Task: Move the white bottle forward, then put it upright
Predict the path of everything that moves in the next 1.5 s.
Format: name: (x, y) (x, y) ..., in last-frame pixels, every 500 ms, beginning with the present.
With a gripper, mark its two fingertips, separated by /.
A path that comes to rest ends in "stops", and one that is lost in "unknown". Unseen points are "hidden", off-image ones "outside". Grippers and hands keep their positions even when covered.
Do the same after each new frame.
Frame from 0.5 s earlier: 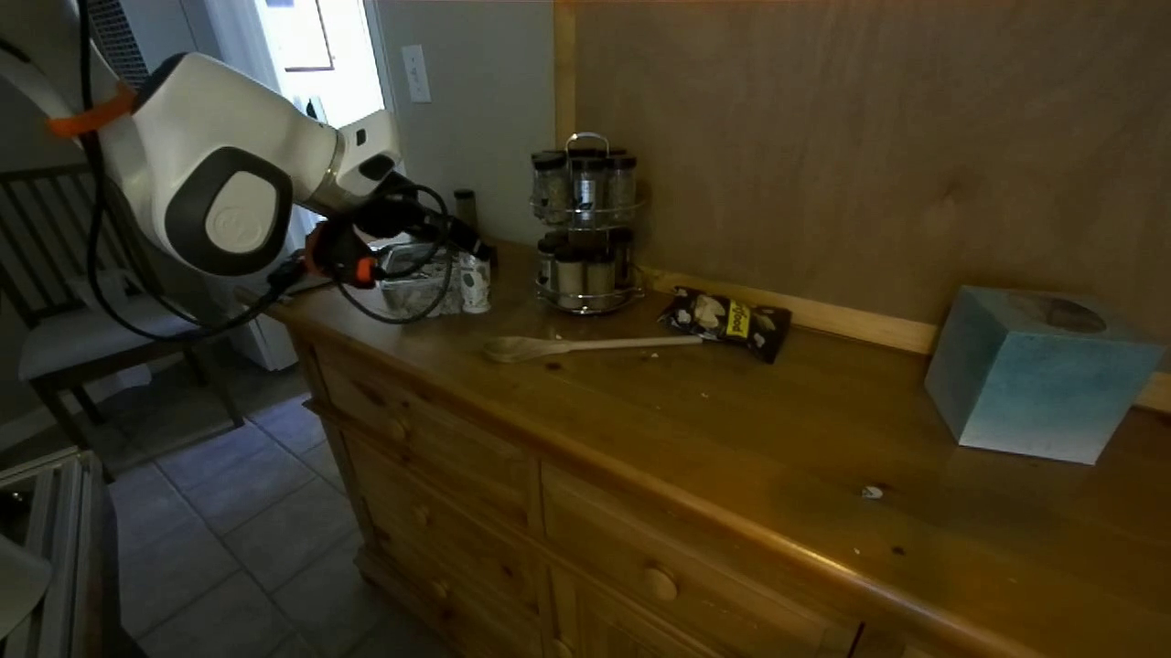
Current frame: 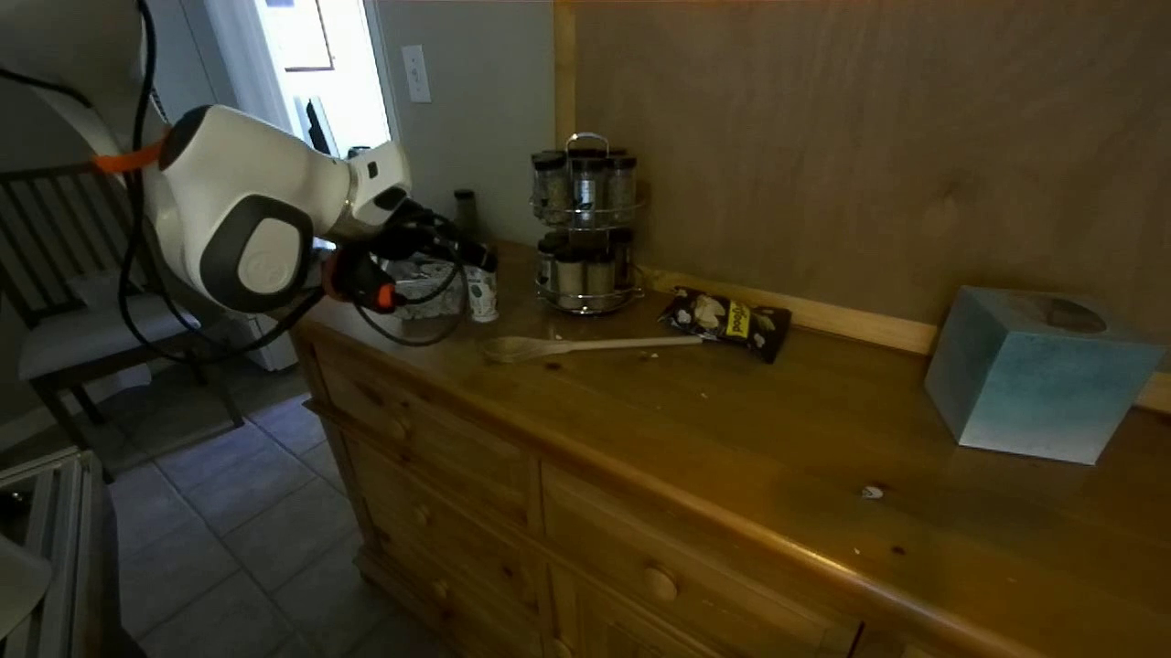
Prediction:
gripper: (490, 265)/(472, 261) (498, 271)/(473, 265) (501, 257)/(463, 249) (469, 209)/(431, 199)

